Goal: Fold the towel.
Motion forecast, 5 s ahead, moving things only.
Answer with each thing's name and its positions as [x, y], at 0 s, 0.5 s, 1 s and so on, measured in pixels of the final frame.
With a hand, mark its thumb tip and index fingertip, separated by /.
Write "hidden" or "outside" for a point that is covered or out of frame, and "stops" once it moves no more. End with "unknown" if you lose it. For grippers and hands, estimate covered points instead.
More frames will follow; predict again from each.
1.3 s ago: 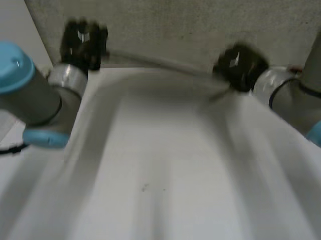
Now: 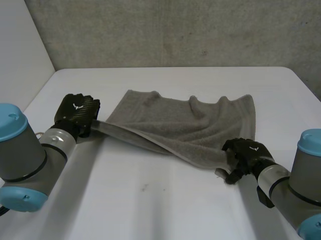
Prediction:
gray towel: [182, 128] [180, 129] [172, 75] [178, 109] [182, 129] [181, 124] [177, 128] [171, 124] [160, 55] [164, 98] [170, 137]
left hand: [92, 125]/[97, 115] [91, 134]/[96, 125] [87, 41]/[92, 31] [93, 103]/[99, 92] [95, 140]/[101, 128] [83, 131]/[90, 118] [75, 127]/[82, 114] [82, 104]/[88, 93] [76, 64]/[81, 51] [75, 104]/[81, 92] [73, 150]/[80, 138]
right hand: [229, 181]/[224, 149] [240, 157]/[231, 142] [257, 32]/[251, 19] [250, 118]/[232, 98] [248, 169]/[231, 145] [261, 151]/[254, 132] [269, 128]/[262, 118] [254, 94]/[249, 84] [238, 76]/[229, 64] [249, 121]/[244, 110] [269, 167]/[259, 154]

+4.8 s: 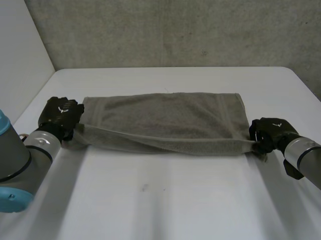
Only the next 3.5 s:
gray towel: [167, 124] [175, 157] [175, 147] [177, 139] [177, 138] [185, 139] [213, 143] [206, 143]
left hand: [75, 128]/[81, 116] [71, 182]/[79, 172] [89, 124]/[97, 113] [97, 118]/[112, 93] [94, 124]/[107, 85] [92, 132]/[101, 84] [92, 132]/[101, 84] [89, 128]/[97, 79]
right hand: [256, 148]/[252, 137] [288, 195]/[268, 180] [259, 125]/[250, 119] [259, 122]/[243, 96] [263, 133]/[252, 106] [278, 153]/[270, 135] [293, 135]/[284, 120] [199, 101]/[187, 89]

